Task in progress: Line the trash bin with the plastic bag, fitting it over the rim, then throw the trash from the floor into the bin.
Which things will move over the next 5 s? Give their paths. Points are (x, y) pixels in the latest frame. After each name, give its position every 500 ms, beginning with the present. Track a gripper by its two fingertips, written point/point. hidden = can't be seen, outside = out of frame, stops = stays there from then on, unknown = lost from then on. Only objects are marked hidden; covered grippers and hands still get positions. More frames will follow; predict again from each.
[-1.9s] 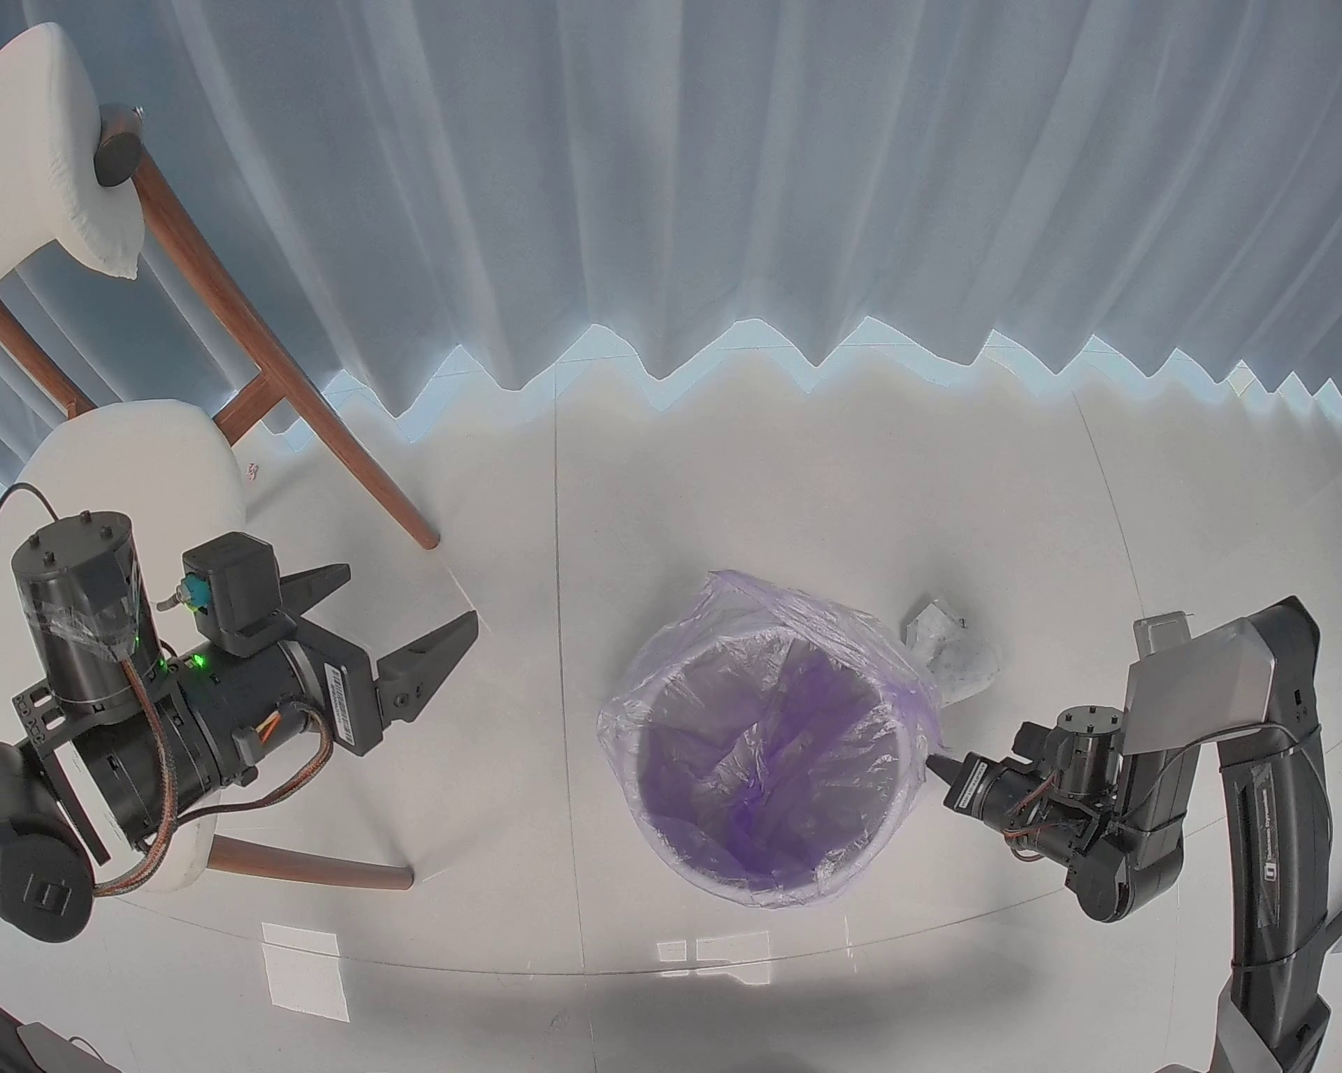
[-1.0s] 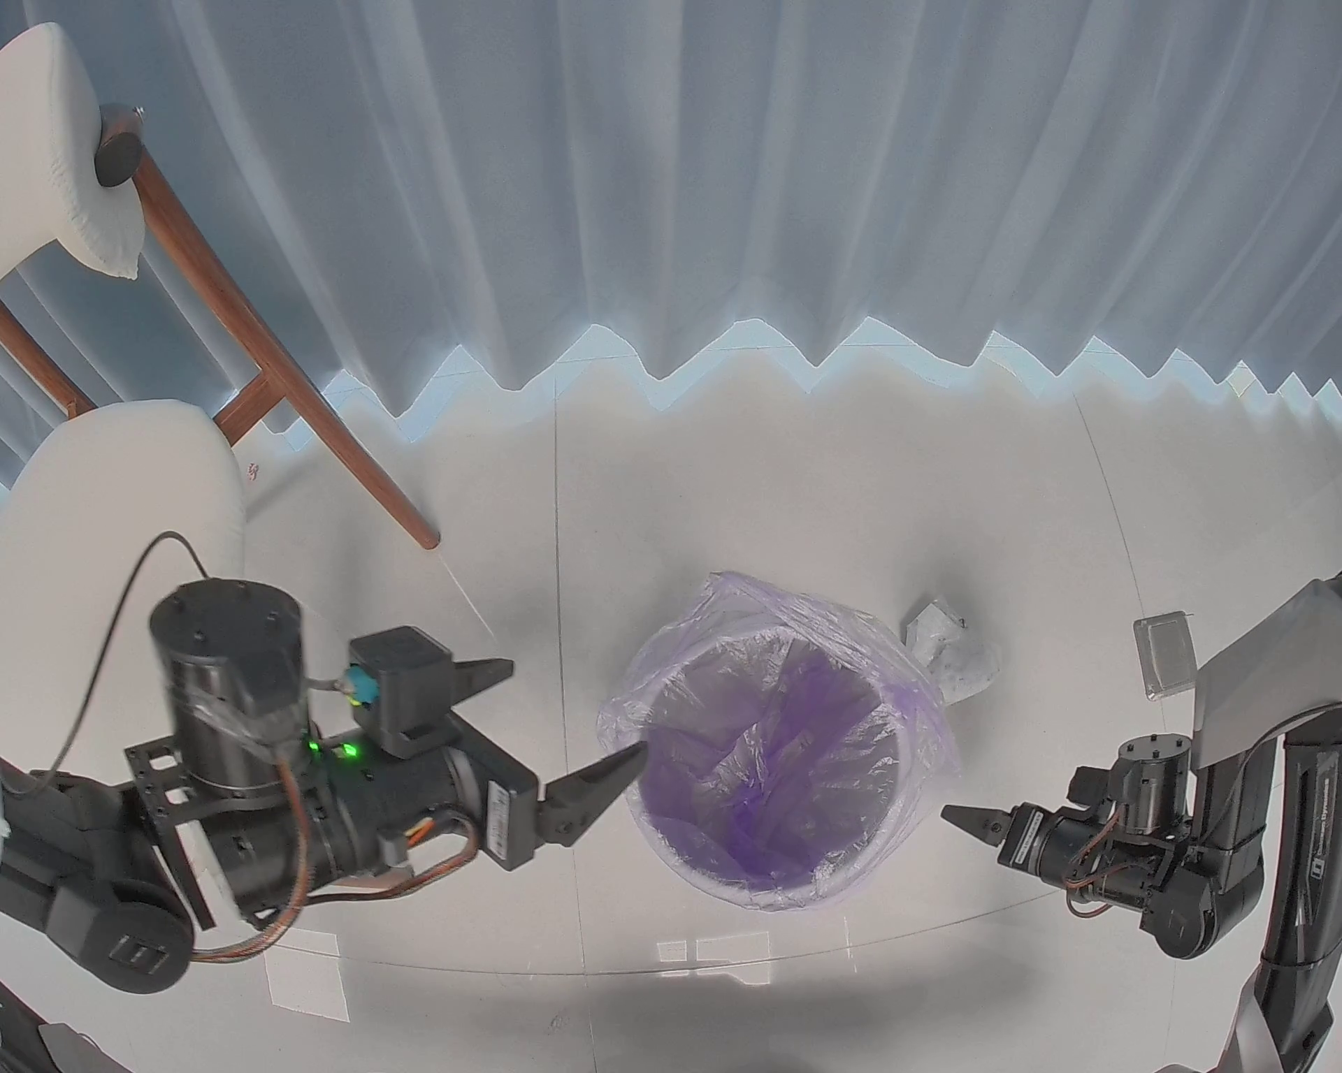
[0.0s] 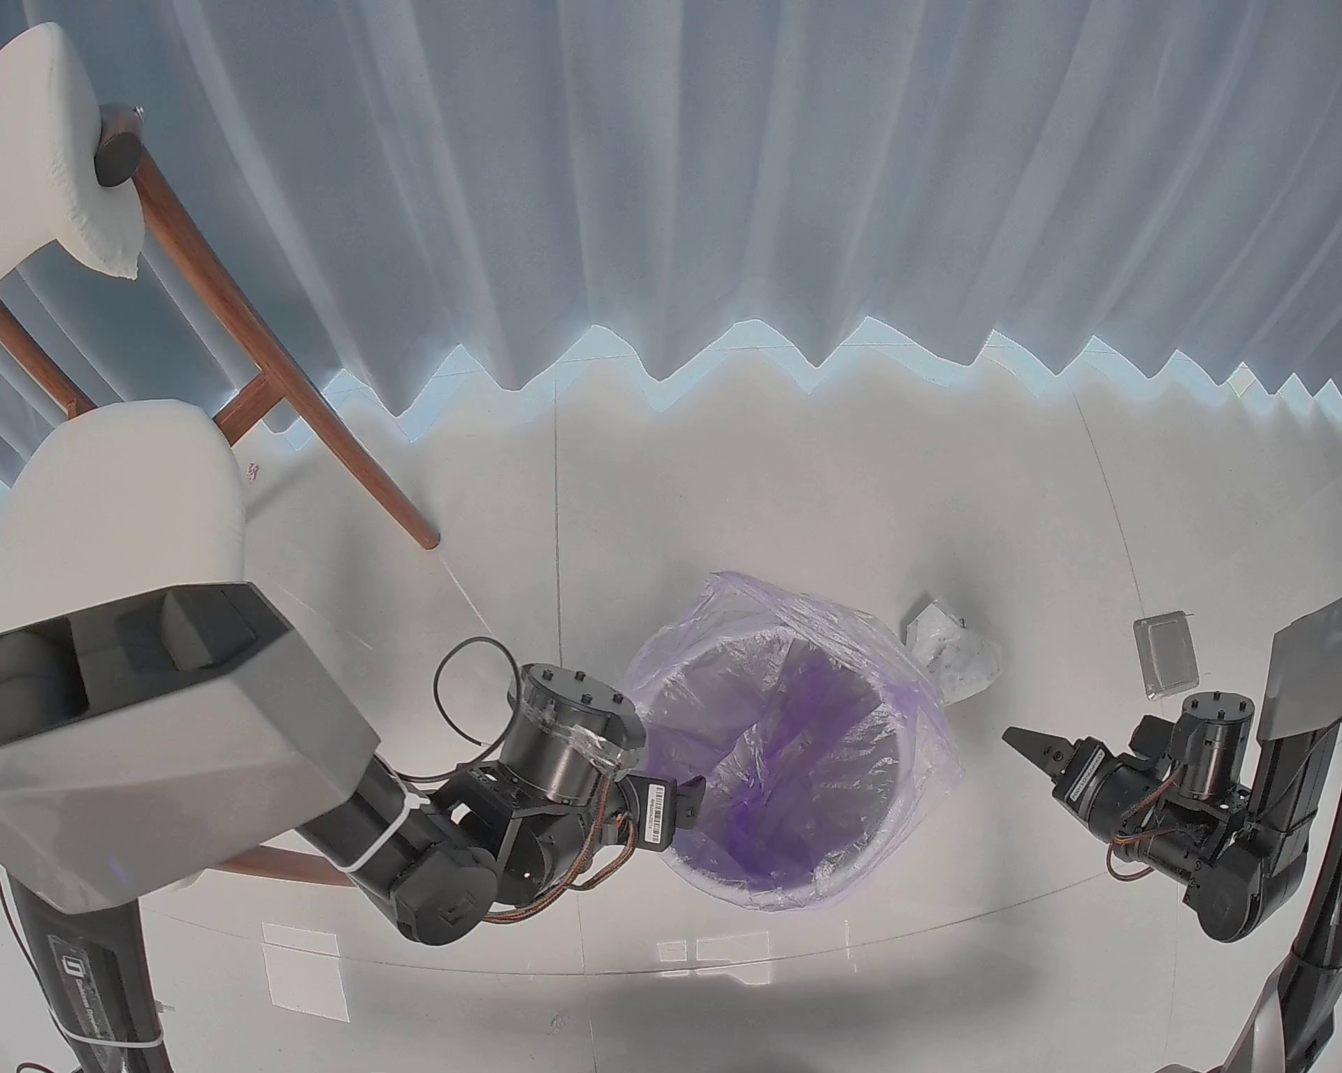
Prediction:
white round trash bin: (763, 754) (760, 792) (757, 830) (694, 761) (644, 744) (629, 737) (622, 706) (660, 755) (687, 787) (689, 765) (690, 757)
purple plastic bag: (774, 740) (773, 779) (772, 817) (713, 748) (665, 729) (641, 722) (635, 696) (669, 759) (692, 800) (695, 783) (696, 775)
robot's left gripper: (585, 764)/(697, 782) (643, 787)/(678, 794) (632, 773)/(645, 777) (559, 709)/(575, 714) (506, 688)/(611, 718) (469, 717)/(578, 753) (466, 730)/(562, 759) (532, 754)/(545, 759) (573, 745)/(586, 749) (517, 702)/(620, 731) (485, 632)/(599, 657)
robot's right gripper: (1010, 742)/(1057, 786) (1011, 744)/(1059, 787) (999, 770)/(1049, 809) (986, 789)/(1040, 822) (940, 807)/(1006, 814) (869, 780)/(941, 772) (871, 809)/(946, 799) (874, 816)/(948, 806) (877, 820)/(951, 809) (879, 815)/(952, 805) (850, 781)/(925, 771)

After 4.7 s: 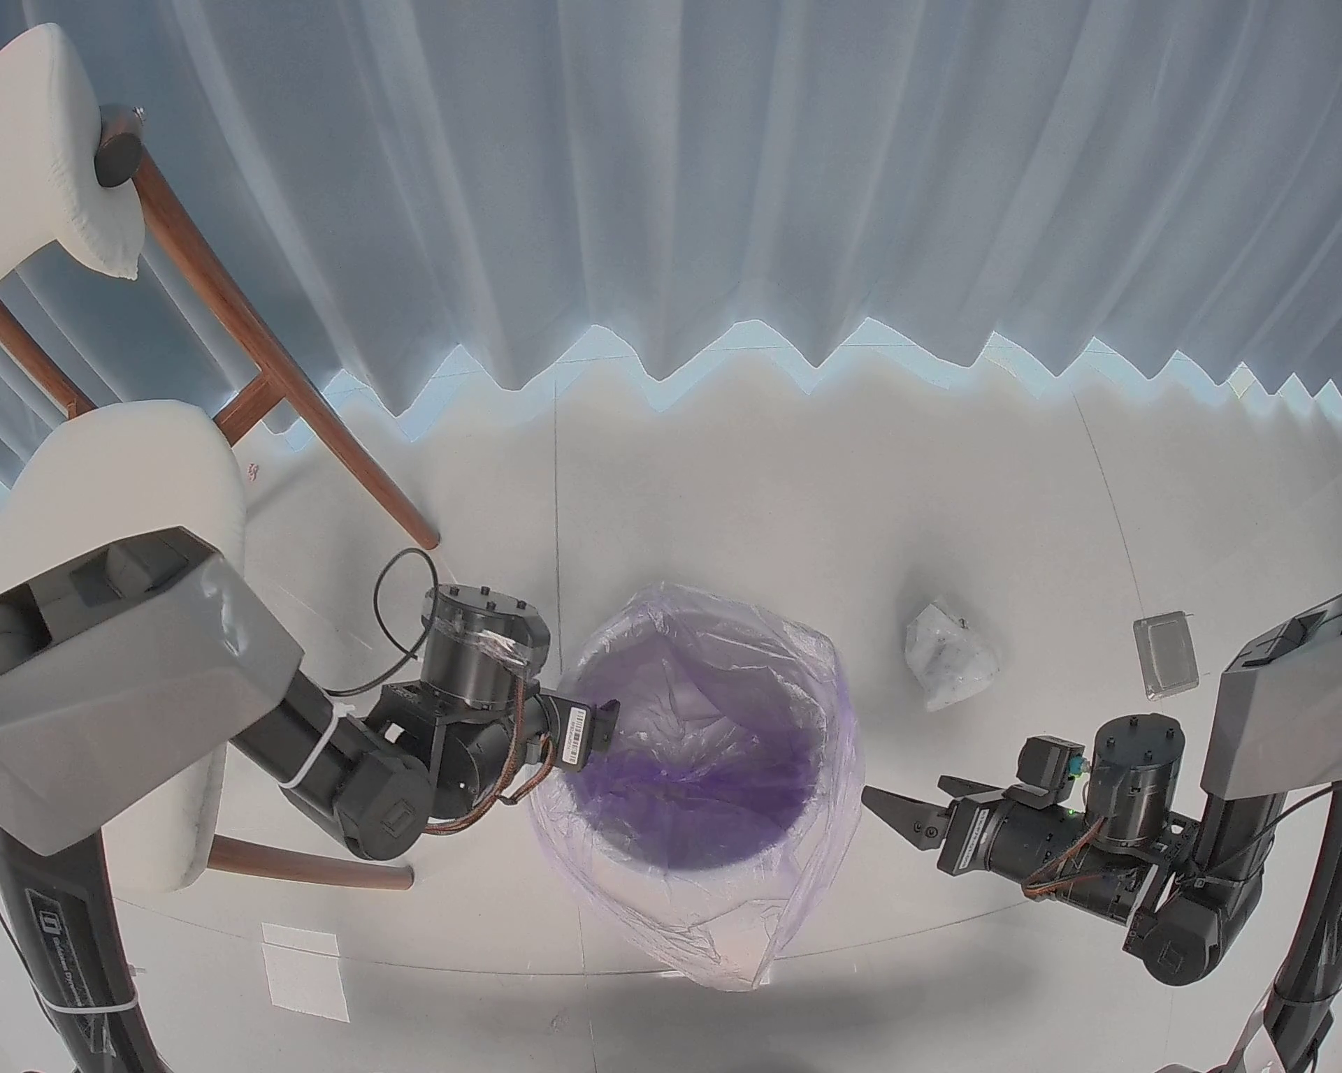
robot's left gripper: (505, 678)/(611, 705) (453, 607)/(570, 629) (353, 603)/(470, 620) (354, 596)/(472, 613) (347, 608)/(465, 627) (339, 604)/(456, 621) (340, 613)/(457, 630) (389, 649)/(510, 685) (443, 663)/(568, 714) (451, 677)/(574, 733) (459, 717)/(580, 775)
robot's right gripper: (872, 800)/(945, 791) (830, 778)/(908, 767) (831, 779)/(872, 774) (900, 776)/(905, 776) (879, 752)/(883, 752) (872, 751)/(876, 751) (851, 731)/(908, 740) (944, 699)/(1008, 722) (1084, 640)/(1144, 672) (1257, 728)/(1312, 730) (1272, 871)/outside

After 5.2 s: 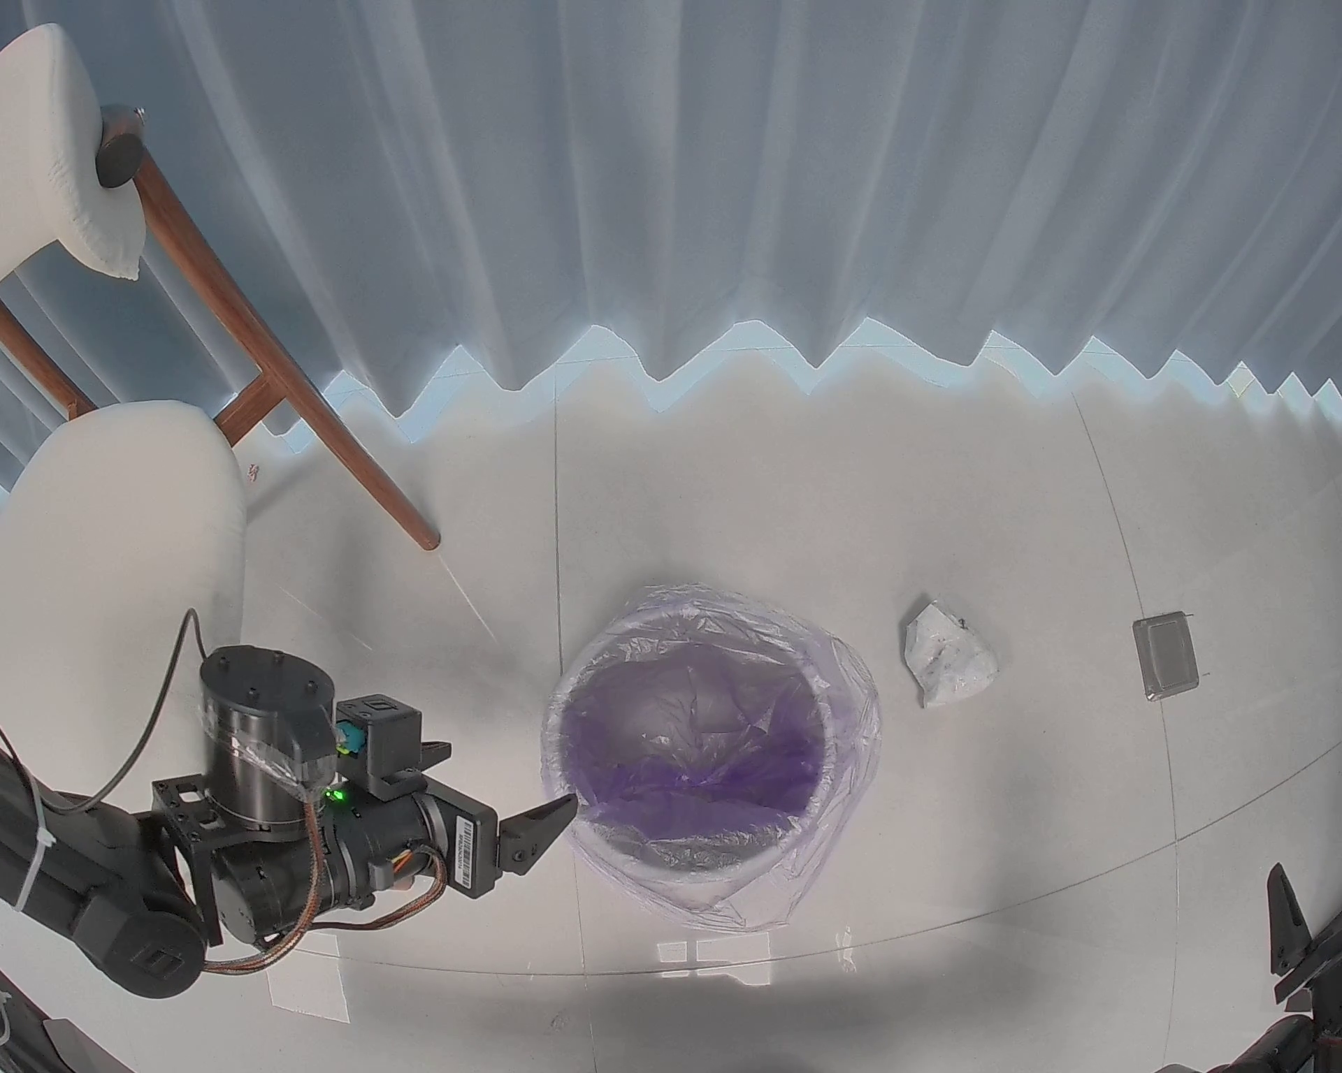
white round trash bin: (692, 748) (692, 748) (692, 748) (699, 746) (707, 744) (722, 741) (740, 740) stops
purple plastic bag: (709, 752) (709, 752) (709, 752) (716, 750) (724, 748) (739, 746) (757, 744) stops
robot's left gripper: (452, 750)/(571, 801) (477, 719)/(590, 740) (417, 772)/(523, 790) (444, 761)/(547, 778) (461, 758)/(563, 774) (481, 758)/(580, 773) (510, 772)/(608, 790) (513, 790)/(610, 810) (513, 810)/(611, 836) (502, 790)/(594, 815) (542, 778)/(627, 806)

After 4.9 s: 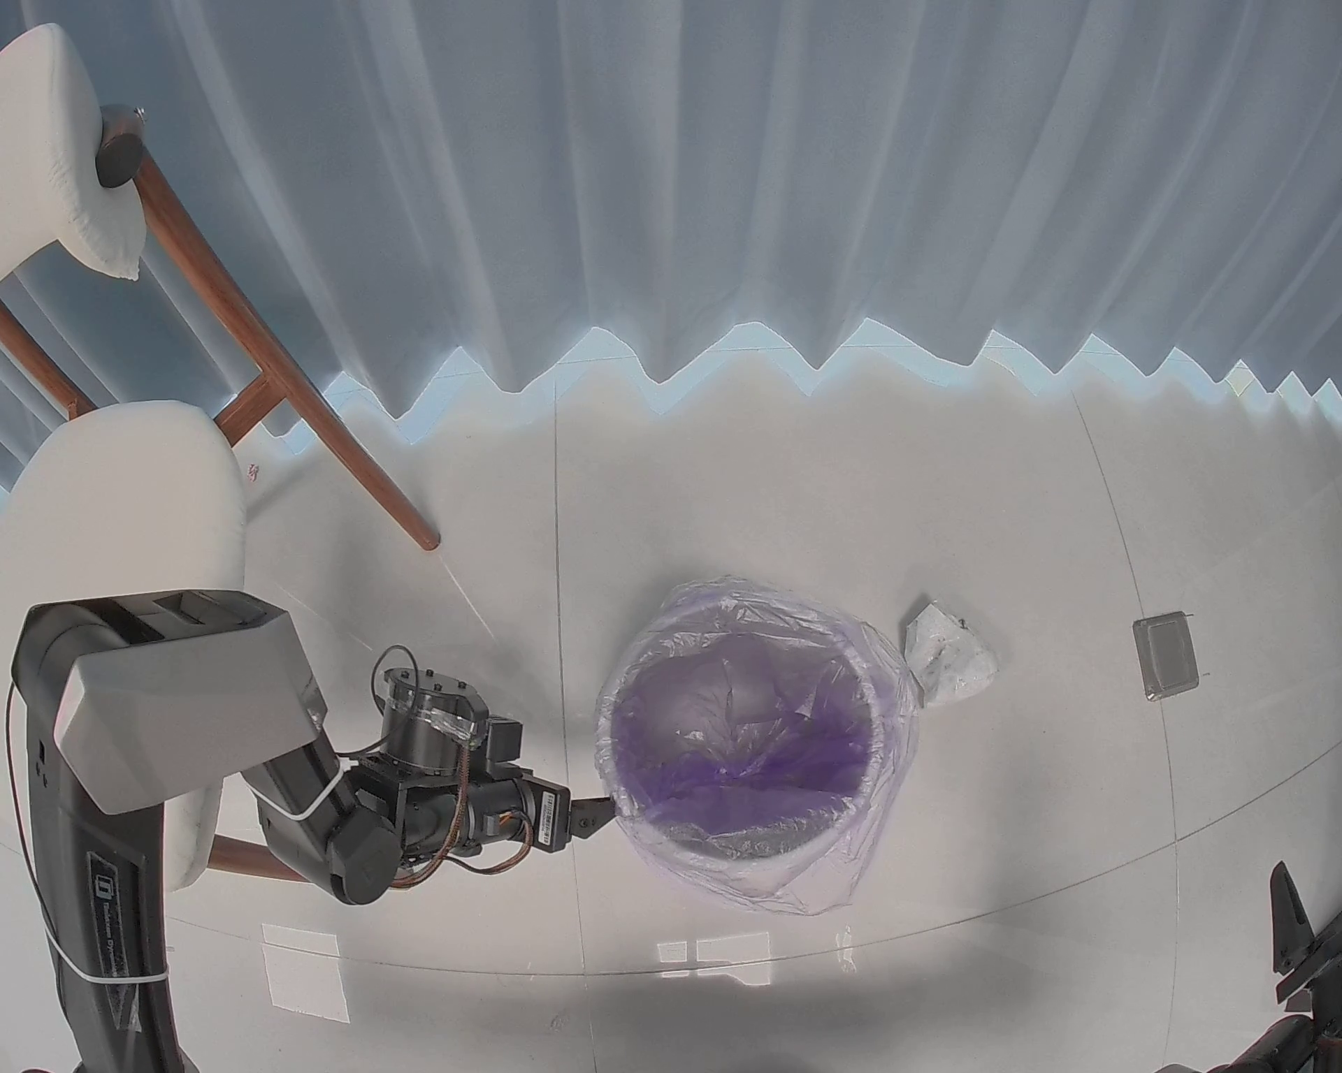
robot's left gripper: (532, 773)/(617, 800) (540, 780)/(624, 805) (516, 768)/(596, 787) (521, 766)/(602, 785) (493, 799)/(573, 826) (479, 805)/(553, 853) (498, 812)/(581, 871) (544, 820)/(662, 834) (538, 750)/(670, 753) (558, 762)/(680, 765) (576, 770)/(691, 772)

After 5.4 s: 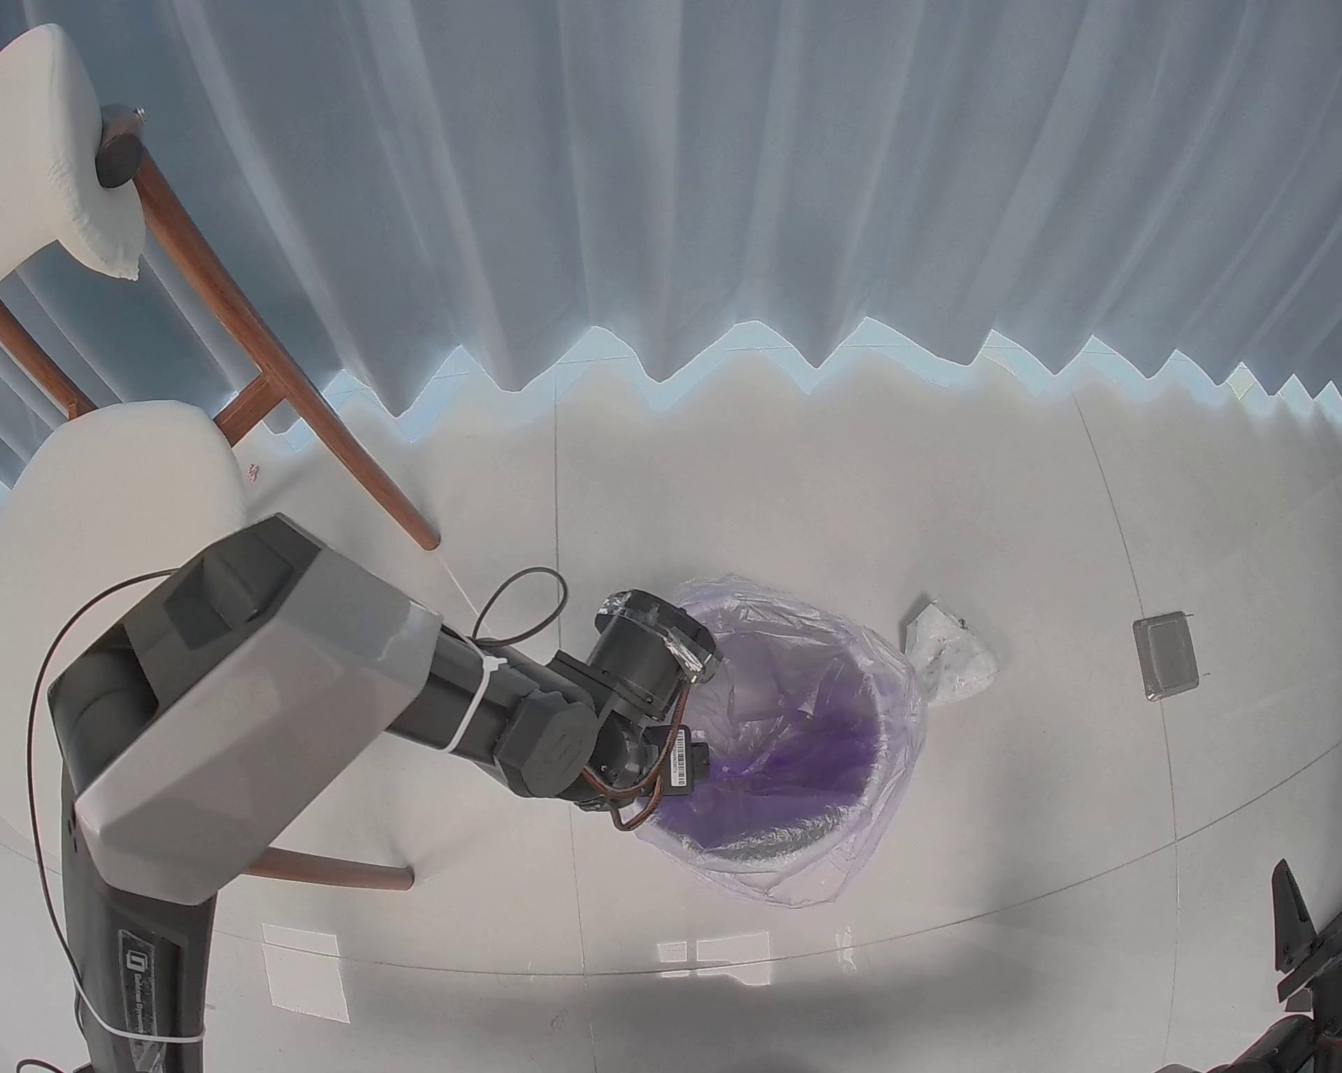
white round trash bin: (749, 740) (765, 769) (734, 769) (711, 768) (687, 766) (692, 745) (721, 715) stops
purple plastic bag: (759, 740) (778, 771) (740, 775) (718, 777) (697, 779) (704, 759) (734, 727) stops
robot's left gripper: (582, 768)/(693, 763) (625, 774)/(640, 774) (599, 730)/(612, 733) (606, 710)/(615, 719) (572, 683)/(581, 699) (563, 641)/(609, 712) (579, 591)/(660, 664) (497, 515)/(618, 558) (255, 515)/(311, 399) (203, 707)/(211, 617) (133, 788)/(180, 804)
robot's right gripper: (1282, 868)/outside (1282, 868)/outside (1282, 868)/outside (1282, 868)/outside (1282, 868)/outside (1282, 868)/outside (1282, 868)/outside (1283, 867)/outside (1282, 868)/outside (1281, 869)/outside (1308, 830)/outside

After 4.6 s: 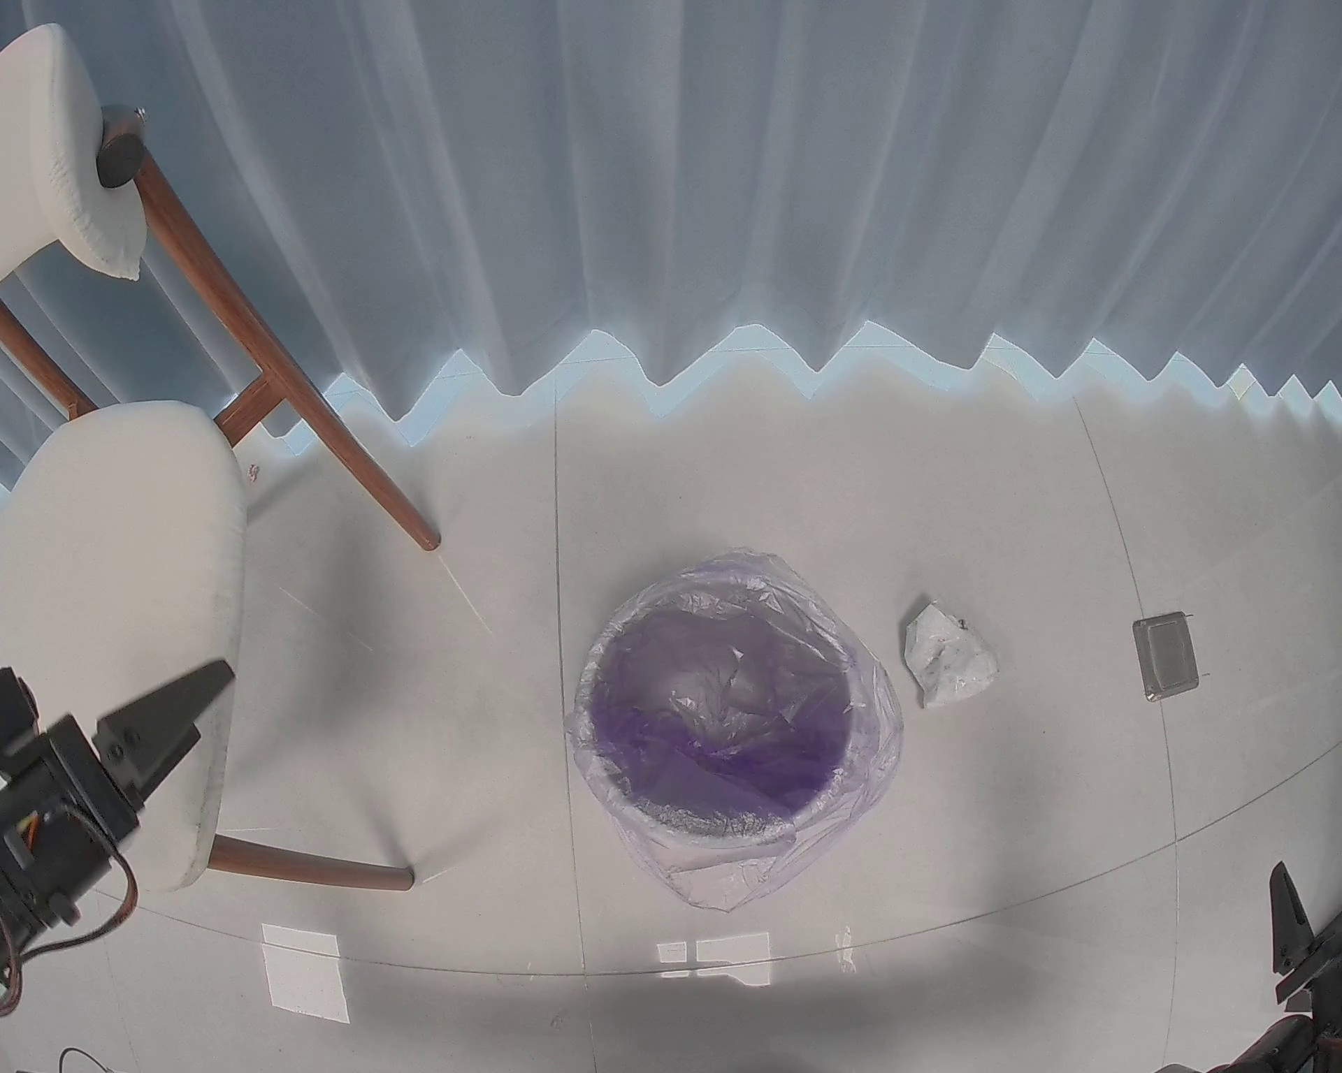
crumpled white paper: (948, 656) (948, 656) (948, 656) (948, 656) (948, 656) (947, 655) (945, 655) (944, 654) (1005, 616) (977, 599) (906, 595)
robot's left gripper: (193, 724)/(221, 668) (122, 804)/(171, 828) (83, 871)/(147, 908) (62, 892)/(135, 917) (64, 892)/(164, 953) (59, 902)/(151, 946) (66, 904)/(161, 955) stops
robot's right gripper: (1280, 870)/outside (1308, 810)/outside (1200, 660)/(1264, 672) (1115, 582)/(1182, 602) (1019, 608)/(1081, 624) (966, 613)/(1024, 618) (942, 624)/(998, 628) (945, 659)/(955, 659) (1009, 612)/(1021, 613) (1020, 582)/(1035, 582) (893, 580)/(911, 575)

